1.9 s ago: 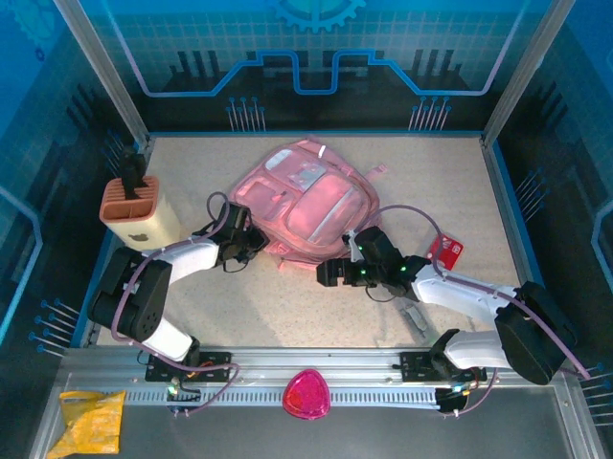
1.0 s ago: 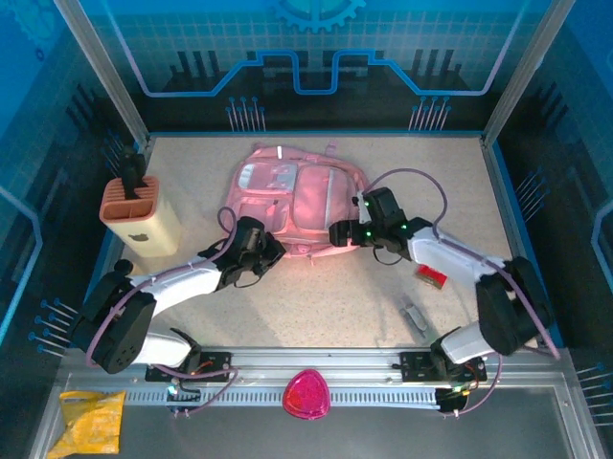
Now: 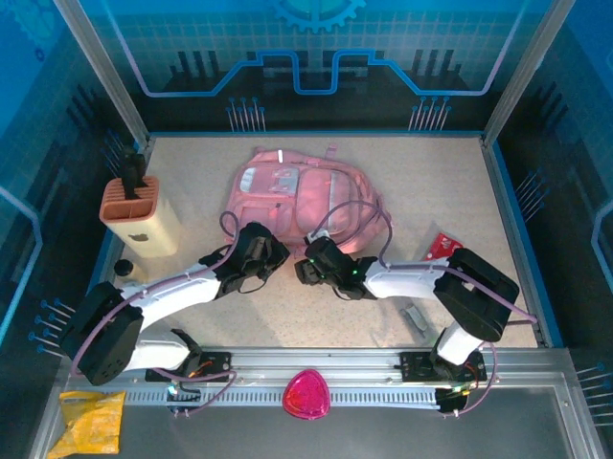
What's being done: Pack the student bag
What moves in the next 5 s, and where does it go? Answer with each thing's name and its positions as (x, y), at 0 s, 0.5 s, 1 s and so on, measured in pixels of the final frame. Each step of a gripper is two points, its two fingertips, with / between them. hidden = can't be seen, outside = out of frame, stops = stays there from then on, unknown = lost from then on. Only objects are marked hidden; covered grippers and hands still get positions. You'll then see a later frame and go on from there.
pink backpack: (305, 203) (305, 203) (305, 203) (305, 203) (305, 203) (305, 203) (304, 203) (304, 203) (303, 204) (315, 200) (327, 196)
robot's left gripper: (287, 252)/(287, 252) (286, 252)/(286, 252) (286, 251)/(286, 251) (286, 251)/(286, 251) (286, 251)/(286, 251) (286, 250)/(286, 250) (277, 248)/(277, 248) (275, 249)/(275, 249) (274, 248)/(274, 248) (277, 231)/(277, 231) (267, 223)/(278, 214)
robot's right gripper: (302, 265)/(320, 259) (309, 257)/(321, 255) (308, 255)/(319, 253) (312, 256)/(319, 254) (312, 254)/(318, 253) (318, 256)/(319, 256) (352, 256)/(353, 256) (348, 254)/(351, 253) (348, 251)/(349, 251) (361, 257)/(361, 257) (332, 270)/(332, 270)

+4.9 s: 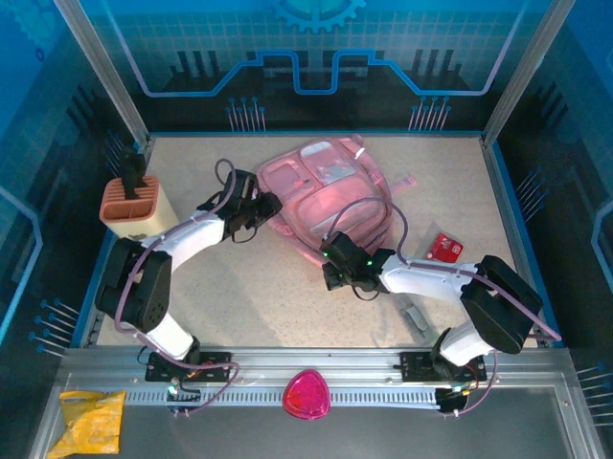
pink backpack: (328, 196) (325, 197) (325, 197) (320, 199) (316, 201) (313, 202) (313, 201) (317, 201) (321, 200) (326, 200) (327, 200)
robot's left gripper: (269, 213)/(278, 206) (295, 261)/(306, 250) (316, 259)/(321, 254) (311, 252)/(312, 251) (293, 249)/(294, 248) (291, 250)/(291, 249) (277, 238)/(278, 237) (258, 212)/(269, 205) (282, 250)/(294, 238) (297, 255)/(305, 245) (292, 260)/(303, 246)
robot's right gripper: (333, 270)/(333, 270) (331, 271)/(331, 271) (331, 273)/(332, 273) (342, 269)/(342, 268) (348, 264)/(348, 264) (343, 262)/(344, 262) (363, 252)/(364, 252) (316, 267)/(316, 267) stops

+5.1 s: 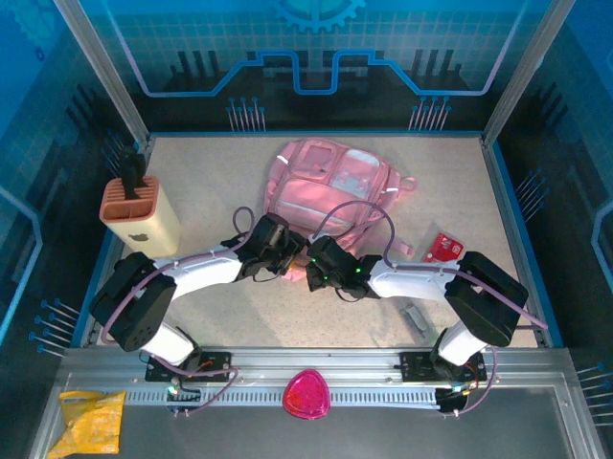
pink backpack: (327, 200) (327, 200) (324, 201) (315, 203) (309, 204) (305, 206) (304, 207) (303, 207) (302, 207) (300, 205) (297, 200)
robot's left gripper: (292, 260)/(302, 246) (295, 257)/(296, 255) (290, 250)/(290, 250) (251, 236)/(251, 236) (240, 234)/(240, 234) (241, 230)/(249, 225) (300, 248)/(310, 244) (311, 252)/(321, 250) (309, 259)/(317, 257) (308, 263)/(315, 261) (308, 270)/(314, 269)
robot's right gripper: (311, 269)/(312, 269) (314, 269)/(314, 269) (334, 263)/(334, 263) (342, 254)/(343, 254) (354, 242)/(355, 242) (342, 238)/(356, 237) (337, 219)/(356, 223) (336, 215)/(356, 220) (340, 215)/(356, 221) (345, 218)/(350, 220) (345, 215)/(346, 215)

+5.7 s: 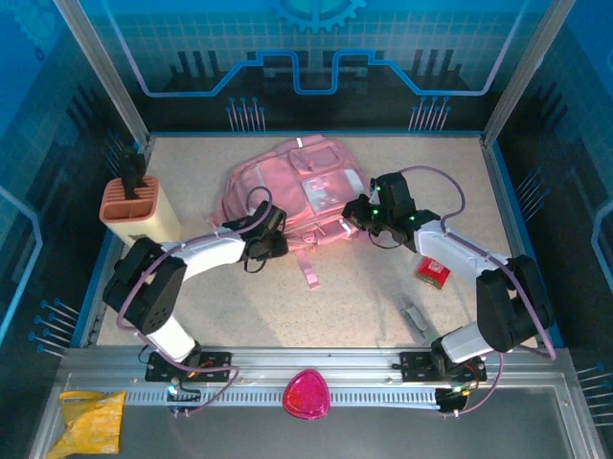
robot's left gripper: (273, 249)/(282, 247) (281, 246)/(291, 243) (286, 243)/(298, 240) (288, 241)/(303, 237) (299, 234)/(316, 232) (305, 226)/(318, 227) (300, 220)/(308, 221) (293, 221)/(304, 224) (299, 221)/(303, 223) (302, 223)/(302, 223) (296, 229)/(297, 229)
robot's right gripper: (343, 213)/(344, 213) (328, 214)/(340, 223) (320, 211)/(335, 224) (327, 210)/(328, 211) (326, 205)/(326, 205) (323, 205)/(323, 206) (323, 205)/(323, 206) (321, 206)/(322, 206) (323, 205)/(323, 205) (326, 207)/(326, 207) (332, 205)/(333, 206)

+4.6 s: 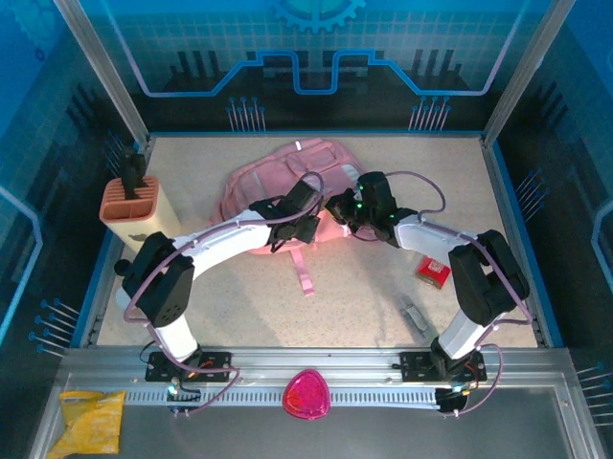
pink backpack: (292, 196) (298, 197) (302, 194) (304, 194) (305, 195) (306, 195) (310, 197) (314, 198) stops
robot's left gripper: (302, 223)/(302, 223) (295, 231)/(295, 231) (293, 241)/(293, 241) (298, 241)/(298, 241) (294, 238)/(295, 238) (292, 236)/(300, 236) (295, 245)/(302, 245) (302, 242)/(320, 243) (307, 230)/(330, 232) (312, 218)/(330, 216) (311, 217)/(323, 215)
robot's right gripper: (327, 206)/(327, 207) (335, 205)/(335, 205) (344, 197)/(344, 198) (331, 212)/(339, 222) (330, 209)/(341, 219) (333, 213)/(334, 213) (338, 205)/(339, 205) (342, 201)/(342, 202) stops

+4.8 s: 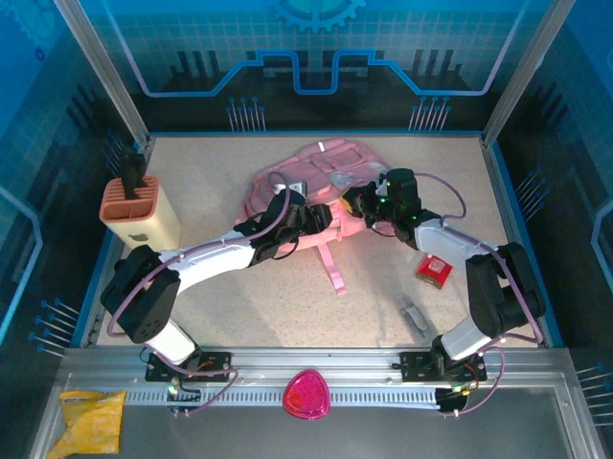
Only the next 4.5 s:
pink backpack: (316, 195) (316, 195) (316, 195) (318, 196) (321, 192) (323, 186) (322, 186) (323, 186) (327, 187) (329, 190)
robot's left gripper: (312, 215)/(327, 211) (310, 217)/(318, 218) (312, 215)/(312, 215) (304, 220)/(304, 220) (283, 223)/(283, 223) (309, 225)/(310, 225) (310, 228)/(311, 228) (310, 230)/(310, 230) (285, 227)/(285, 227) (322, 234)/(322, 234)
robot's right gripper: (341, 198)/(341, 198) (340, 198)/(340, 199) (340, 199)/(340, 199) (341, 202)/(341, 202) (345, 199)/(345, 200) (355, 176)/(360, 185) (323, 211)/(329, 219) (325, 214)/(325, 214) (343, 211)/(344, 212) (366, 182)/(371, 189)

